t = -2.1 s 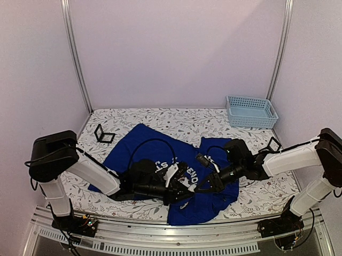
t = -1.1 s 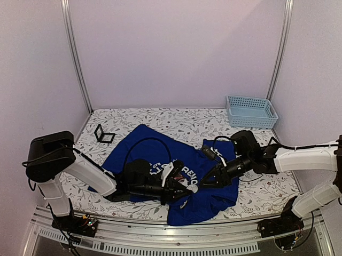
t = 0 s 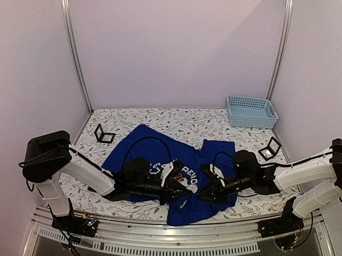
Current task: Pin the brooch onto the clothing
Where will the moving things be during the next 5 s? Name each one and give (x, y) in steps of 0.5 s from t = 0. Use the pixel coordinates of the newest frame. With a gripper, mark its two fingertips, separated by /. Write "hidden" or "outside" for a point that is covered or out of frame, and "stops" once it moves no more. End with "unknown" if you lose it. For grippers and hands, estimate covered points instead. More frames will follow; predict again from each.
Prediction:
round pale blue brooch: (192, 188) (193, 190) (193, 191) (195, 188) (196, 185) (198, 188) (198, 188) (199, 186) (196, 193) (191, 184) (192, 185)
robot's left gripper: (190, 191)/(190, 192) (191, 194)/(191, 194) (192, 196)/(192, 196) (192, 193)/(192, 194) (195, 190)/(195, 191) (197, 193)/(197, 194) (197, 193)/(197, 194) (198, 191)/(198, 191) (194, 196)/(194, 197) (189, 186)/(189, 186) (191, 189)/(191, 189)
robot's right gripper: (197, 198)/(197, 195) (199, 193)/(199, 193) (198, 194)/(198, 194) (198, 191)/(198, 191) (200, 188)/(200, 188) (202, 191)/(202, 191) (201, 191)/(202, 191) (201, 188)/(201, 188) (199, 175)/(200, 173) (207, 183)/(206, 175) (203, 186)/(201, 178)

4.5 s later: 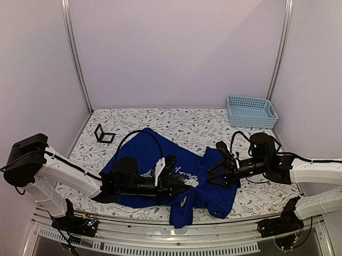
round yellow and blue brooch: (184, 201) (185, 202) (185, 203) (187, 204) stops
robot's left gripper: (189, 187)/(189, 187) (191, 189)/(191, 189) (191, 189)/(191, 189) (187, 180)/(190, 190) (182, 182)/(187, 194) (189, 188)/(192, 194) (185, 187)/(191, 199) (184, 183)/(186, 187) (187, 183)/(187, 185) stops
robot's right gripper: (207, 181)/(207, 174) (203, 186)/(201, 178) (198, 187)/(198, 186) (195, 185)/(195, 185) (196, 184)/(196, 184) (197, 182)/(197, 182) stops

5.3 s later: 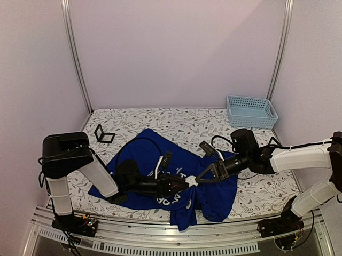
round pale blue brooch: (191, 181) (191, 180) (193, 179) (197, 181) (199, 183) (201, 185) (202, 184) (201, 179) (200, 175) (200, 172) (200, 170)
round yellow and blue brooch: (189, 204) (189, 202) (188, 201) (189, 202) (190, 203) (190, 204) (191, 203) (191, 199) (191, 195) (191, 193) (191, 192)
robot's left gripper: (188, 184)/(188, 185) (188, 184)/(188, 184) (189, 182)/(189, 183) (193, 185)/(193, 185) (195, 187)/(195, 187) (196, 188)/(196, 188) (198, 189)/(198, 190) (196, 181)/(197, 181) (196, 178)/(196, 179) (196, 174)/(196, 174) (195, 173)/(195, 173)
robot's right gripper: (196, 180)/(196, 180) (198, 178)/(198, 177) (206, 194)/(205, 185) (201, 192)/(198, 185) (199, 192)/(197, 188) (198, 191)/(197, 189) (197, 192)/(197, 191) (197, 182)/(197, 181) (197, 179)/(197, 178) (197, 174)/(197, 174) (197, 173)/(197, 173)

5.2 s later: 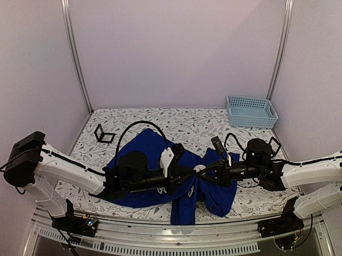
blue printed T-shirt: (170, 175) (170, 176) (170, 177) (170, 178) (170, 178) (167, 164) (163, 154) (162, 151) stops
round pale blue brooch: (200, 170) (199, 173) (197, 179) hidden (202, 220) (209, 181) (210, 160) (209, 156) (209, 156) (204, 153) hidden
round yellow and blue brooch: (191, 191) (191, 194) (191, 199) hidden (201, 211) (202, 183) (201, 166) (200, 163) (200, 163) (197, 156) hidden
robot's left gripper: (195, 173)/(195, 173) (196, 171)/(196, 171) (191, 183)/(192, 183) (204, 209)/(203, 224) (144, 137)/(155, 139) (138, 134)/(148, 133) (125, 125)/(134, 124) (125, 122)/(138, 121) (110, 165)/(127, 160) (109, 168)/(126, 161) (109, 169)/(126, 163)
robot's right gripper: (197, 173)/(197, 172) (198, 168)/(199, 168) (205, 170)/(205, 165) (227, 154)/(234, 154) (226, 158)/(232, 158) (227, 130)/(227, 130) (221, 100)/(222, 100) (210, 125)/(217, 124) (206, 188)/(219, 186) (215, 176)/(215, 176) (178, 158)/(179, 158)

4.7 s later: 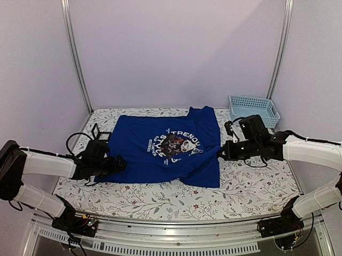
blue printed T-shirt: (162, 149) (161, 149) (160, 149) (160, 149) (161, 149) (162, 149) (167, 154) (170, 158) (170, 158) (173, 154) (175, 152)
round pale blue brooch: (200, 151) hidden hidden hidden hidden hidden hidden hidden hidden hidden (209, 152)
round yellow and blue brooch: (196, 151) hidden hidden (174, 153) hidden (176, 154) (187, 159) (193, 162) (193, 162) (200, 160) (204, 160)
robot's right gripper: (217, 154)/(217, 154) (166, 193)/(170, 188) (184, 165)/(192, 159) (168, 170)/(173, 162) (174, 177)/(174, 176) (208, 175)/(208, 175) (226, 205)/(229, 207) (221, 156)/(225, 157) (216, 140)/(218, 139) (225, 122)/(227, 121) (213, 112)/(217, 110)

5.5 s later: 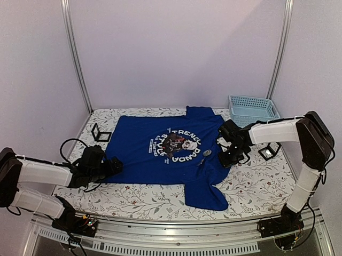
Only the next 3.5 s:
blue printed T-shirt: (172, 153) (172, 151) (171, 152) (170, 155) (172, 164) stops
round pale blue brooch: (207, 153) (209, 151) hidden hidden (209, 166) stops
round yellow and blue brooch: (202, 161) (203, 159) hidden hidden (201, 179) stops
robot's left gripper: (106, 174)/(122, 166) (105, 175)/(121, 168) (104, 177)/(121, 170) (99, 179)/(117, 173) (95, 183)/(113, 176) (95, 175)/(113, 169) (99, 179)/(114, 172) (95, 176)/(111, 168)
robot's right gripper: (223, 164)/(225, 164) (232, 151)/(234, 151) (219, 150)/(220, 149) (203, 198)/(203, 198) (209, 214)/(210, 214) (222, 151)/(223, 150) (225, 143)/(225, 143) (222, 136)/(227, 135)

